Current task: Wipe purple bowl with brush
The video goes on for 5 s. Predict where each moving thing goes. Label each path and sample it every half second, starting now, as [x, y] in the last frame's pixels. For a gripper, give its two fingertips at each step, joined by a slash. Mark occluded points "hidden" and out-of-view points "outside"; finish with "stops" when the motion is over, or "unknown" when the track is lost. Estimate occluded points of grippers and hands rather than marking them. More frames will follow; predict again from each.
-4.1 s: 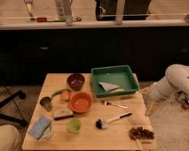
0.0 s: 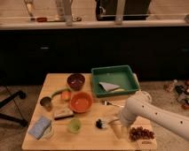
robot's right gripper: [122, 136]/[112, 116] [122, 137]/[112, 117] [123, 138]/[113, 118] [124, 134]/[114, 114] [124, 132]/[115, 112] [124, 130]/[117, 111] [122, 124]/[120, 116] [122, 120]/[121, 119] [123, 120]/[122, 119] [122, 119]/[122, 118] [121, 117]/[120, 116]

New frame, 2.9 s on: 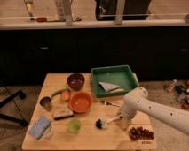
white dish brush with black bristles: [112, 120] [113, 121] [113, 122] [113, 123] [111, 121] [111, 120] [111, 118] [108, 115] [105, 111] [102, 108] [99, 105]
robot's right gripper: [123, 125]/[119, 115] [122, 120]/[121, 119] [123, 120]/[122, 119] [123, 120]/[122, 118] [121, 117]/[120, 116] [120, 115]/[120, 114] [121, 114]/[120, 113] [121, 113]/[121, 112] [122, 112]/[122, 111] [123, 112]/[122, 111] [115, 109]/[114, 108]

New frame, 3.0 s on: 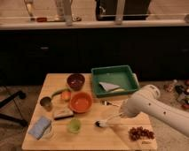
white dish brush with black bristles: [111, 118] [108, 115] [105, 111] [102, 108] [99, 105] [96, 101] [93, 98] [90, 95] [86, 91] [83, 88] [80, 85]
orange bowl: [81, 102] [80, 102] [80, 101] [80, 101] [80, 101] [80, 100] [80, 100] [79, 100] stops
robot's right gripper: [121, 114]/[120, 113] [121, 113]/[121, 112] [122, 112]/[122, 111] [123, 112]/[122, 111] [115, 109]/[114, 108] [108, 105]/[108, 103] [102, 101]/[102, 99] [96, 95]/[95, 94] [90, 89]/[90, 88] [88, 85]/[87, 83] [87, 81]/[86, 80]

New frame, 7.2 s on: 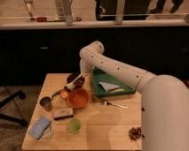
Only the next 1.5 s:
white dish brush with black bristles: [76, 79] [77, 77] [78, 74] [81, 73]
robot's right gripper: [83, 75]/[82, 74] [81, 73]/[81, 72] [82, 71]/[81, 70] [85, 69]/[85, 68]

